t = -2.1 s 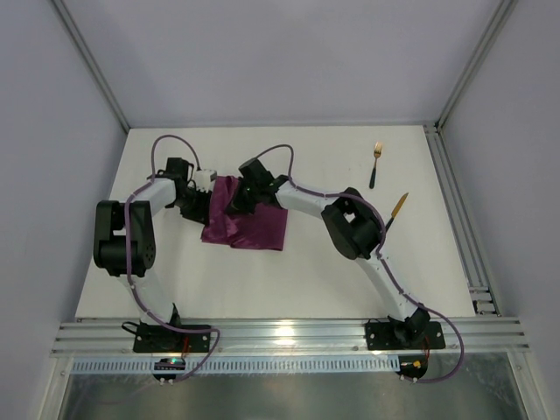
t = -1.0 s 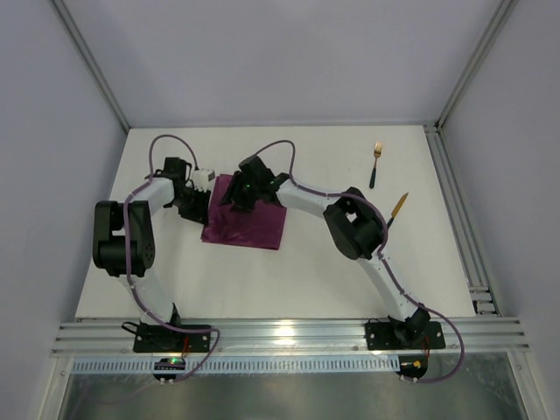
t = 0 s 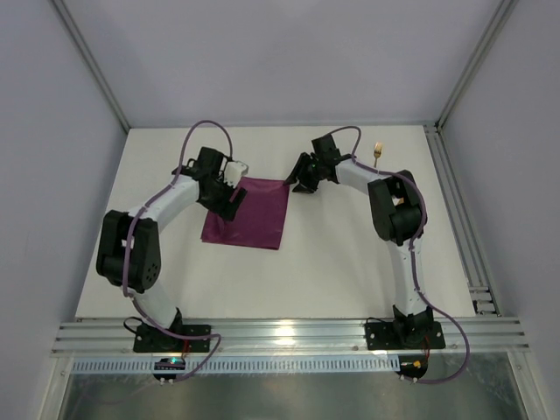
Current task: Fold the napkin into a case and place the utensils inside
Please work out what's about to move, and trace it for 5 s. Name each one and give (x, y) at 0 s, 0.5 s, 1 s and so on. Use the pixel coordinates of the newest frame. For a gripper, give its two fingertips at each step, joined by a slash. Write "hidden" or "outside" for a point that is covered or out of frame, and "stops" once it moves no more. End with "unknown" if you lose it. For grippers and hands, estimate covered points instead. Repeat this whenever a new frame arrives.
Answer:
purple cloth napkin: (247, 213) (247, 213) (246, 214) (248, 222) (253, 238) (257, 248) stops
robot's left gripper: (216, 208)/(233, 218) (215, 221)/(222, 226) (202, 223)/(209, 227) (193, 216)/(203, 220) (195, 226)/(205, 231) (192, 233)/(203, 238) (200, 233)/(209, 237) (207, 229)/(215, 231) (213, 231)/(215, 231) stops
robot's right gripper: (284, 185)/(292, 191) (285, 187)/(289, 190) (287, 191)/(287, 191) (297, 215)/(297, 215) (299, 264)/(300, 264) (306, 245)/(319, 246) (283, 194)/(288, 194) (280, 200)/(285, 200) (281, 205)/(286, 204) stops

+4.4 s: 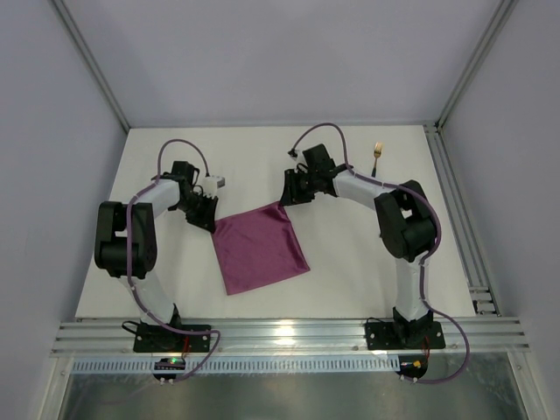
purple cloth napkin: (257, 248) (257, 248) (257, 248) (257, 248) (256, 245) (256, 240) (255, 240) (255, 240) (258, 235) stops
robot's left gripper: (214, 231)/(215, 231) (213, 229)/(215, 230) (214, 227)/(214, 227) (214, 226)/(214, 226) (211, 223)/(211, 223) (209, 219)/(209, 219) (207, 220)/(209, 220) (207, 220)/(208, 220) (207, 219)/(208, 220) (205, 209)/(207, 210) (218, 221)/(220, 222)
robot's right gripper: (280, 205)/(286, 205) (277, 206)/(285, 205) (276, 202)/(286, 201) (279, 205)/(280, 205) (278, 201)/(278, 201) (275, 194)/(276, 194) (279, 191)/(288, 190) (272, 200)/(272, 200) (279, 199)/(279, 199) (284, 196)/(284, 196) (293, 234)/(293, 234)

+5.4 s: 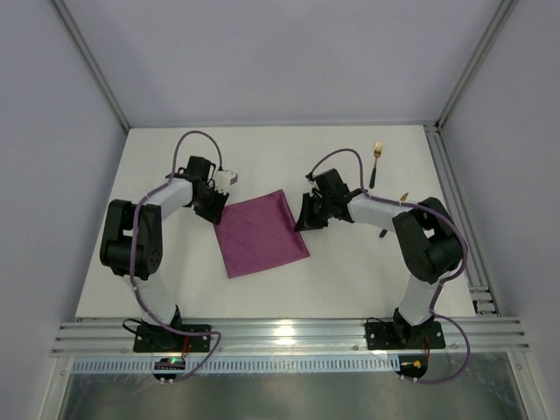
purple cloth napkin: (259, 234) (259, 234) (259, 234) (260, 237) (259, 255) (258, 256) (258, 256) (258, 256) (257, 256) (256, 255) (250, 247)
robot's left gripper: (217, 221)/(219, 222) (206, 215)/(210, 217) (203, 219)/(208, 221) (205, 218)/(210, 220) (211, 219)/(216, 221) (206, 253)/(212, 258) (211, 267)/(216, 274) (206, 267)/(212, 273) (210, 265)/(215, 273) (210, 270)/(213, 274) (202, 251)/(206, 256)
robot's right gripper: (296, 229)/(296, 229) (286, 208)/(294, 209) (287, 211)/(288, 211) (293, 217)/(293, 217) (300, 248)/(302, 250) (307, 239)/(320, 244) (304, 232)/(317, 234) (309, 228)/(319, 229) (299, 231)/(299, 231) (300, 233)/(300, 233) (295, 229)/(295, 229)

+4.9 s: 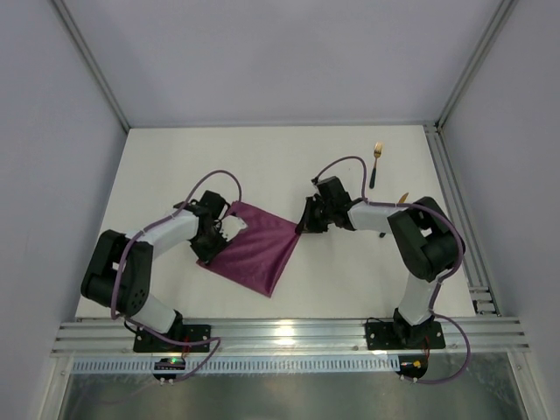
robot's left gripper: (204, 258)/(207, 262) (208, 244)/(213, 252) (238, 198)/(242, 202) (241, 195)/(245, 198) (239, 196)/(242, 199) (239, 198)/(242, 200) (237, 197)/(240, 200) (237, 196)/(239, 198) (239, 198)/(239, 198) (238, 203)/(238, 203) (242, 230)/(242, 230)
robot's right gripper: (297, 231)/(297, 231) (290, 224)/(290, 224) (288, 217)/(288, 217) (290, 221)/(290, 221) (291, 222)/(291, 222) stops

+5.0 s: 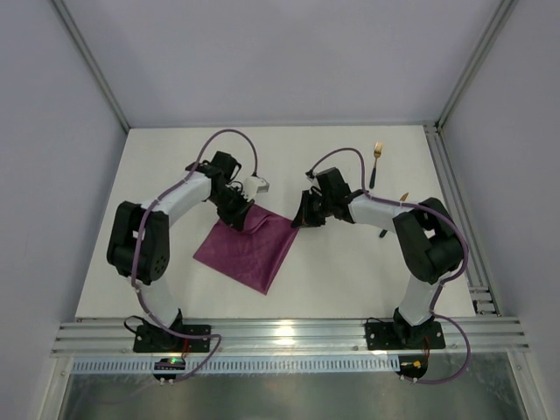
robot's left gripper: (242, 230)/(242, 230) (241, 226)/(241, 226) (240, 199)/(241, 200) (236, 194)/(239, 197) (236, 194)/(239, 196) (237, 199)/(239, 201) (235, 196)/(239, 198) (234, 199)/(237, 201) (235, 204)/(236, 205) (235, 205)/(235, 205) (237, 212)/(237, 212)

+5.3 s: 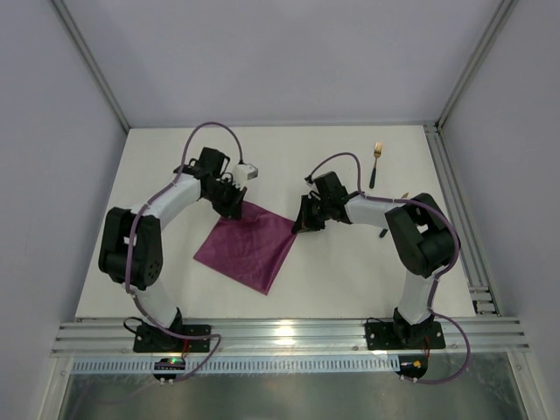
robot's left gripper: (241, 219)/(241, 219) (252, 245)/(252, 245) (263, 265)/(263, 265) (263, 281)/(263, 281) (263, 280)/(263, 280) (263, 280)/(263, 280) (263, 280)/(264, 286) (253, 265)/(254, 270) (206, 247)/(208, 249) (203, 253)/(205, 255) (203, 253)/(205, 255)

